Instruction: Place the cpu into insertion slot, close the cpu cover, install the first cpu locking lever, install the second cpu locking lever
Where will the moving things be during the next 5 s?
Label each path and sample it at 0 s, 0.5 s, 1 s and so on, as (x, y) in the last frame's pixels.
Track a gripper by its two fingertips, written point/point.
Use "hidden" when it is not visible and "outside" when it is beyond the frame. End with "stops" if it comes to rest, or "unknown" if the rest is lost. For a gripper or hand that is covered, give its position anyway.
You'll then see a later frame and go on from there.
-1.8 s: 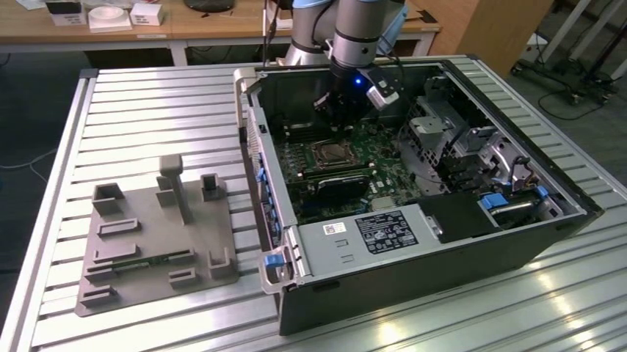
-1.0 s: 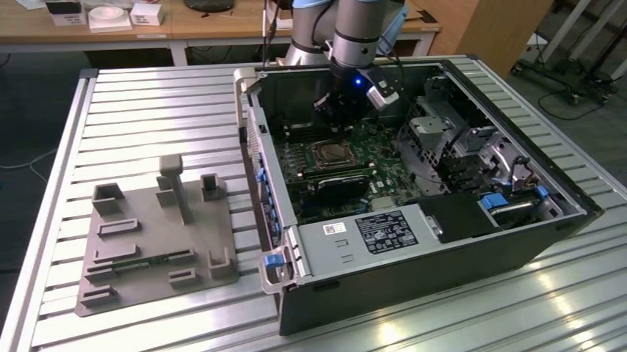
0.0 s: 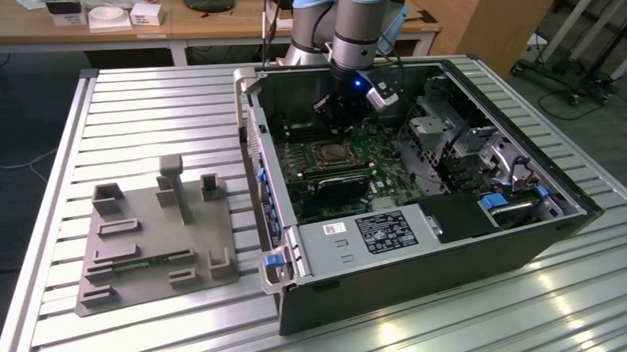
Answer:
gripper: (337, 143)/(337, 143) (338, 141)/(337, 141) (338, 138)/(338, 138) (339, 138)/(339, 138) (340, 141)/(340, 141) (335, 141)/(335, 141) (328, 142)/(328, 142) (322, 143)/(322, 143) (321, 140)/(321, 140) (320, 137)/(320, 137) (320, 133)/(320, 133)

